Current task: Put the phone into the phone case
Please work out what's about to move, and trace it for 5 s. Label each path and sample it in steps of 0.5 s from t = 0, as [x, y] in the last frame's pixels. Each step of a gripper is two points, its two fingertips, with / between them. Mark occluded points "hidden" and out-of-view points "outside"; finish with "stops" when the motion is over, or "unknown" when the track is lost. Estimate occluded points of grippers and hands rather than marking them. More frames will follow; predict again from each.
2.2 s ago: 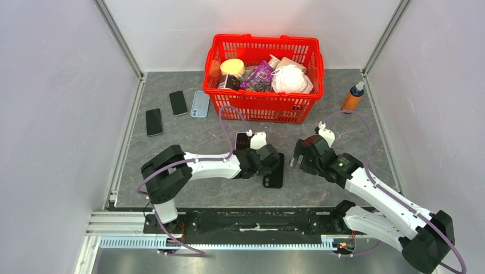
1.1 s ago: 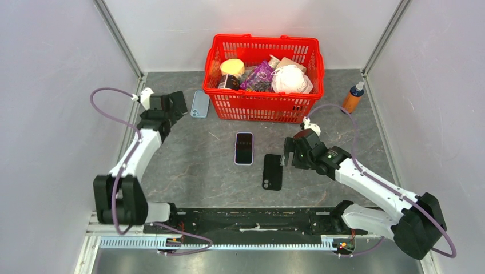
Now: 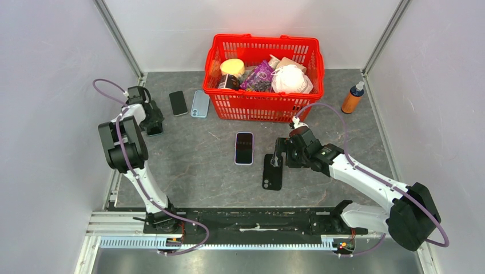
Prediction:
black phone with teal edge: [154, 122] [155, 121] [156, 121] [156, 122] [161, 128] [176, 153] [202, 164] [216, 169] [220, 171] [219, 172] [230, 162]
robot's left gripper: [145, 129]/[160, 122] [149, 128]/[163, 120] [150, 128]/[165, 121] [150, 128]/[164, 122] [155, 133]/[169, 127] [172, 161]/[184, 151] [198, 172]/[211, 164] [214, 175]/[226, 170] [215, 178]/[228, 173] [214, 178]/[226, 173] [223, 169]/[235, 166]
robot's right gripper: [273, 162]/[291, 162] [272, 162]/[291, 162] [272, 162]/[291, 162] [271, 163]/[289, 163] [270, 162]/[288, 162] [267, 160]/[285, 161] [254, 157]/[269, 159] [231, 158]/[242, 160] [223, 166]/[230, 167] [223, 165]/[223, 165] [234, 155]/[234, 155]

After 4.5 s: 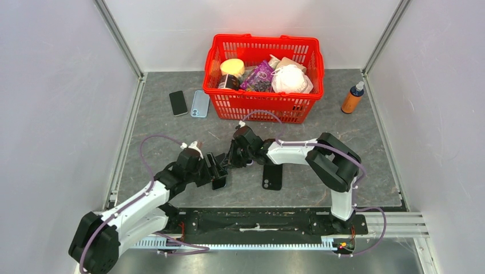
black phone with teal edge: [219, 172] [231, 161] [285, 162] [285, 163] [276, 168] [271, 169] stops
robot's left gripper: [214, 178]/[226, 173] [225, 168]/[237, 165] [235, 172]/[247, 170] [252, 171]/[261, 170] [256, 171]/[262, 170] [262, 171]/[264, 171] [264, 171]/[264, 171] [264, 171]/[264, 171] [264, 171]/[266, 171] stops
robot's right gripper: [223, 165]/[223, 165] [236, 154]/[236, 154] [297, 155]/[297, 155] [290, 158]/[290, 158] [279, 162]/[279, 162] [274, 164]/[274, 164] [275, 164]/[280, 166] [278, 164]/[288, 166] [279, 171]/[288, 173] [280, 173]/[283, 173] [278, 172]/[281, 173]

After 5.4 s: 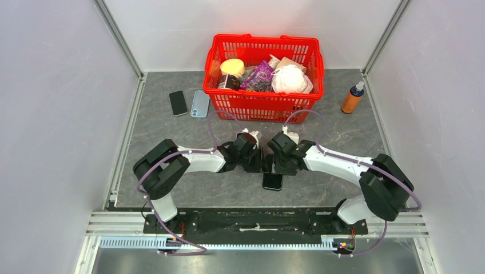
robot's right gripper: [275, 171]/[284, 172] [278, 179]/[285, 181] [279, 182]/[281, 182] [279, 183]/[282, 183] [276, 184]/[285, 186] [277, 186]/[281, 187] [277, 187]/[281, 188] [276, 185]/[285, 186] [278, 187]/[286, 189] [279, 189]/[280, 190] [280, 191]/[280, 191]

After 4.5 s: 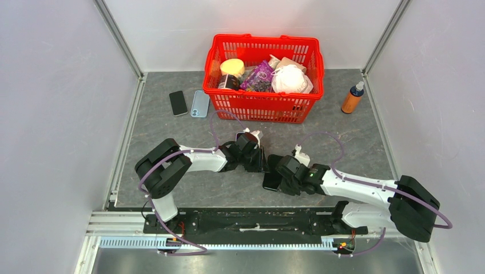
robot's left gripper: [266, 171]/[269, 171] [266, 171]/[269, 171] [266, 170]/[269, 170] [265, 170]/[269, 170] [265, 170]/[269, 170] [265, 170]/[269, 170] [265, 170]/[269, 170] [265, 170]/[269, 170] [264, 168]/[268, 169] [264, 154]/[269, 154] [267, 153]/[267, 153]
robot's right gripper: [279, 189]/[280, 190] [281, 191]/[281, 191] [277, 192]/[279, 193] [285, 182]/[293, 184] [279, 184]/[286, 186] [278, 185]/[285, 187] [277, 185]/[284, 187] [279, 187]/[281, 188] [280, 187]/[282, 187] [281, 172]/[292, 175] [274, 179]/[284, 181]

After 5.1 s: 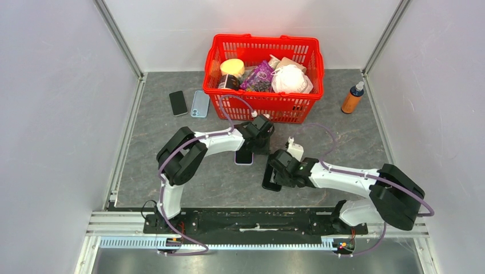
black phone with teal edge: [274, 173] [275, 174] [276, 175] [277, 175] [277, 177] [273, 173] [262, 181] [258, 184] stops
black phone case: [274, 173] [275, 174] [276, 175] [277, 175] [277, 177] [273, 173] [262, 181] [258, 184] stops
robot's left gripper: [269, 154]/[269, 154] [272, 155]/[272, 155] [270, 151]/[280, 154] [288, 181]/[295, 185] [277, 191]/[283, 195] [245, 174]/[251, 175] [238, 179]/[245, 179] [235, 182]/[242, 182] [236, 187]/[242, 187] stops
robot's right gripper: [272, 180]/[282, 182] [269, 181]/[280, 183] [279, 163]/[296, 170] [304, 153]/[320, 165] [294, 153]/[311, 163] [274, 157]/[291, 162] [264, 177]/[281, 179] [272, 184]/[283, 185] [277, 185]/[277, 185] [272, 183]/[279, 183] [271, 177]/[282, 178]

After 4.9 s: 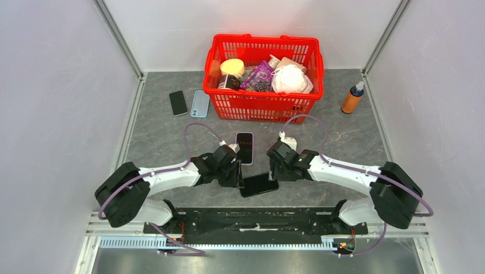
robot's left gripper: [238, 185]/[244, 186] [239, 185]/[245, 185] [239, 185]/[244, 185] [239, 185]/[244, 186] [240, 176]/[249, 177] [242, 170]/[251, 171] [241, 170]/[250, 172] [241, 170]/[254, 173] [245, 170]/[260, 178] [250, 173]/[263, 186] [253, 174]/[262, 185]
robot's right gripper: [271, 177]/[283, 177] [270, 177]/[276, 177] [270, 178]/[275, 178] [270, 175]/[276, 175] [271, 173]/[287, 175] [274, 198]/[279, 198] [280, 186]/[284, 187] [277, 169]/[280, 169] [276, 162]/[286, 164] [282, 162]/[299, 167] [285, 165]/[303, 170]

